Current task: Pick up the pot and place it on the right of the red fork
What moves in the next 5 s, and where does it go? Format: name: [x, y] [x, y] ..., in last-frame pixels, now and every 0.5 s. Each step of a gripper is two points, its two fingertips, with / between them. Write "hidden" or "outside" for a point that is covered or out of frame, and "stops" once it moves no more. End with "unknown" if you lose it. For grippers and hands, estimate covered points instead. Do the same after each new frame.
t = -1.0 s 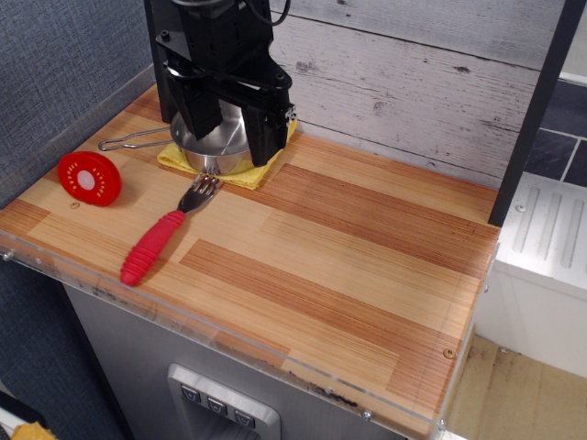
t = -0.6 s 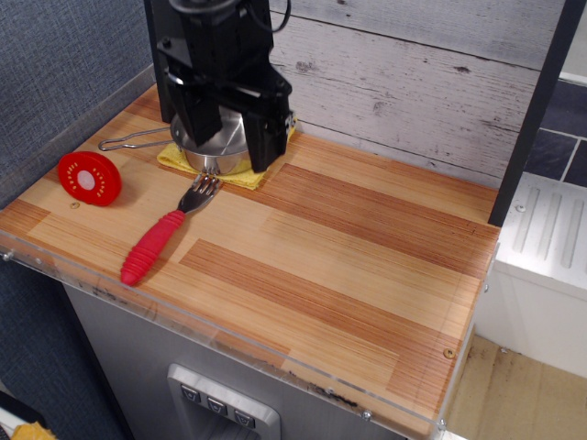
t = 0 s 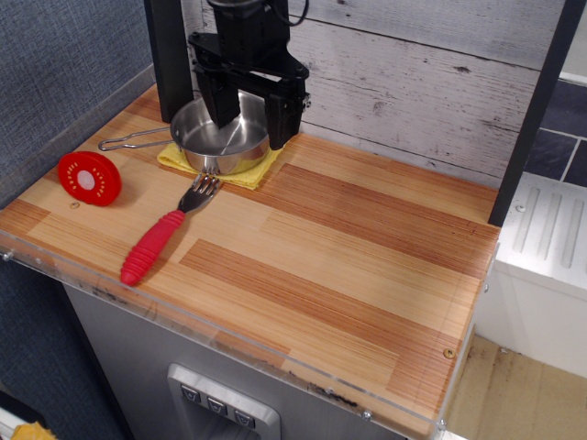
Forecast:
small steel pot: [216, 136] [216, 136] [216, 136] [208, 137] [195, 139] [193, 119] [191, 98] [284, 201] [362, 303] [347, 301] [324, 309]
red toy tomato half: [90, 178] [90, 178] [90, 178] [85, 191] [78, 214] stops
yellow cloth: [228, 148] [228, 148] [228, 148] [223, 147] [213, 147] [210, 146] stops
black robot gripper: [224, 126]/[278, 148] [222, 132]/[275, 149] [213, 148]/[265, 161] [222, 150]/[259, 161] [237, 150]/[248, 155] [222, 116]/[232, 121] [206, 82]/[216, 86] [303, 193]/[313, 199] [388, 313]/[400, 322] [372, 323]/[384, 333] [348, 350]/[360, 363]

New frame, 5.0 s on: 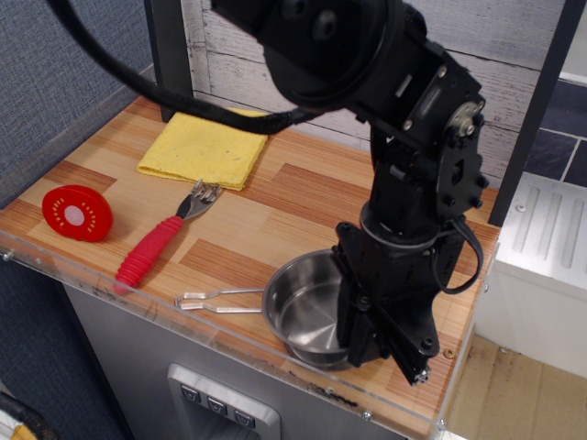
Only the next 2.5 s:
black robot gripper: [348, 350]/[360, 363] [293, 277]/[339, 316] [232, 171]/[295, 209] [214, 154]/[279, 191] [201, 159]/[262, 193] [200, 159]/[262, 193]

